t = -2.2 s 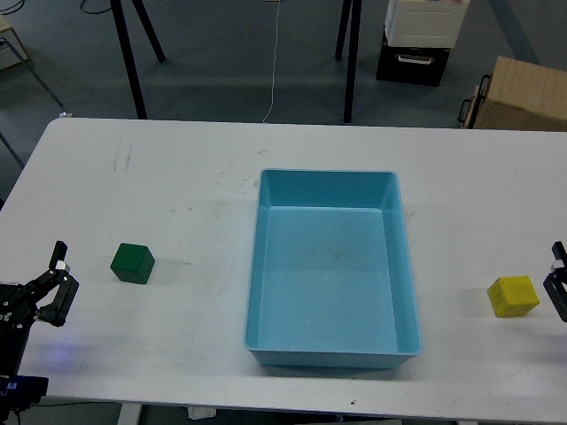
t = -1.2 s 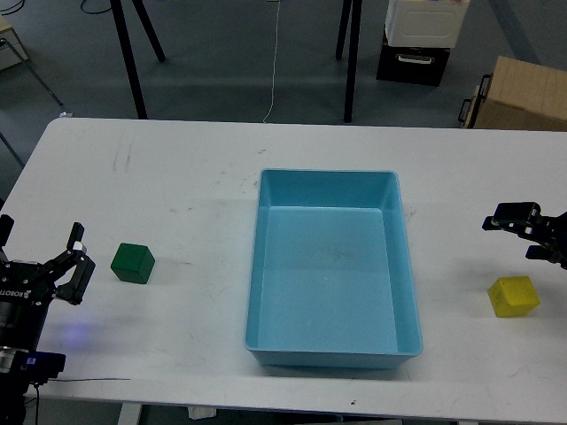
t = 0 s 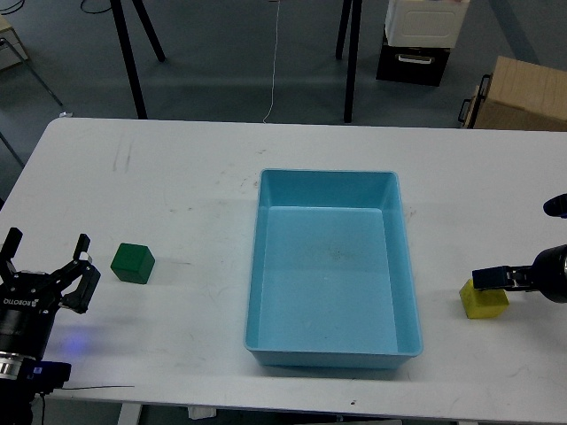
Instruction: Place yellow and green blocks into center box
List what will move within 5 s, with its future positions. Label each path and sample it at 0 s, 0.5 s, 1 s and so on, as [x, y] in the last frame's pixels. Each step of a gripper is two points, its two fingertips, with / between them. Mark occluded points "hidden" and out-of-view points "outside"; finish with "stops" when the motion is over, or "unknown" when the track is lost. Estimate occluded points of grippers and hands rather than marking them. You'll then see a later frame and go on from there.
yellow block: [484, 298] [476, 296] [470, 297] [471, 292] [461, 261] [363, 249] [324, 261] [311, 271] stops
left gripper: [84, 237]/[16, 231] [85, 241]/[18, 236] [86, 246]/[20, 240] [87, 248]/[22, 243] [90, 248]/[24, 243] [94, 245]/[29, 240] [95, 245]/[30, 240] [95, 245]/[29, 238] [96, 233]/[31, 225] [103, 216]/[37, 206] [111, 209]/[44, 198]
right gripper: [475, 280]/[494, 285] [459, 282]/[479, 286] [439, 288]/[460, 290] [442, 288]/[460, 285] [440, 260]/[452, 254] [341, 247]/[355, 240] [306, 247]/[324, 241] [307, 179]/[347, 192] [353, 41]/[381, 89] outside outside

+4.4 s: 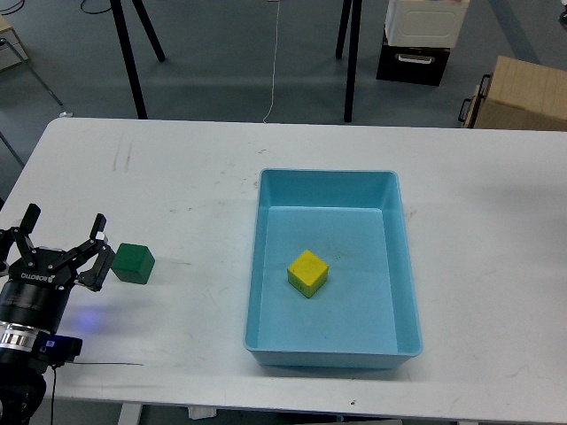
green block: [133, 263] [133, 263] [133, 263] [133, 263] [133, 263] [133, 263] [133, 263] [133, 263] [134, 263] [129, 245] [191, 191]
left gripper: [101, 217]/[35, 207] [112, 211]/[46, 199] [96, 201]/[33, 190] [30, 165]/[0, 158] [24, 102]/[16, 101] [177, 103]/[145, 132] [196, 179]/[167, 179] [166, 247]/[150, 235] [154, 271]/[144, 253] [147, 255]/[139, 237] [204, 208]/[198, 186]
right gripper: outside outside [565, 228]/[565, 225] [563, 239]/[565, 235] [564, 238]/[565, 235] [565, 240]/[565, 236] [562, 242]/[565, 239] [559, 245]/[565, 241] [558, 247]/[565, 243] stops

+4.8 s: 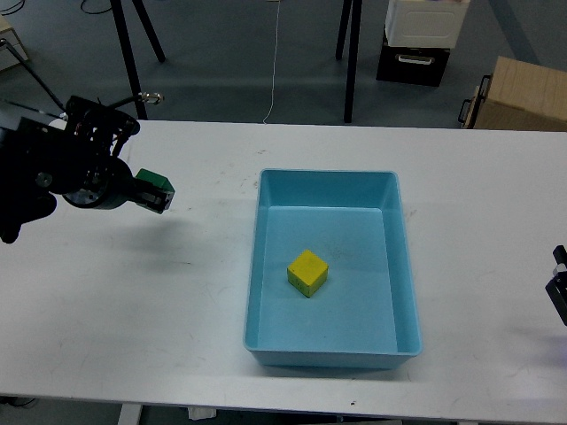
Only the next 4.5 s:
green block: [153, 189] [275, 193] [305, 235] [311, 252] [311, 255] stops
left gripper: [166, 204]/[160, 184] [289, 218]/[282, 189] [320, 260]/[311, 229] [327, 274]/[317, 244] [337, 207]/[313, 196] [348, 122]/[306, 133] [222, 32]/[178, 39] [109, 100]/[43, 73] [67, 203]/[3, 181] [69, 249]/[0, 243]
right gripper: [559, 249]/[565, 245] [563, 251]/[565, 247] [564, 254]/[565, 250] [563, 256]/[565, 252] [561, 253]/[565, 249] [559, 249]/[565, 246] [561, 237]/[565, 233] [554, 237]/[565, 234] [548, 265]/[565, 263] [545, 290]/[565, 288]

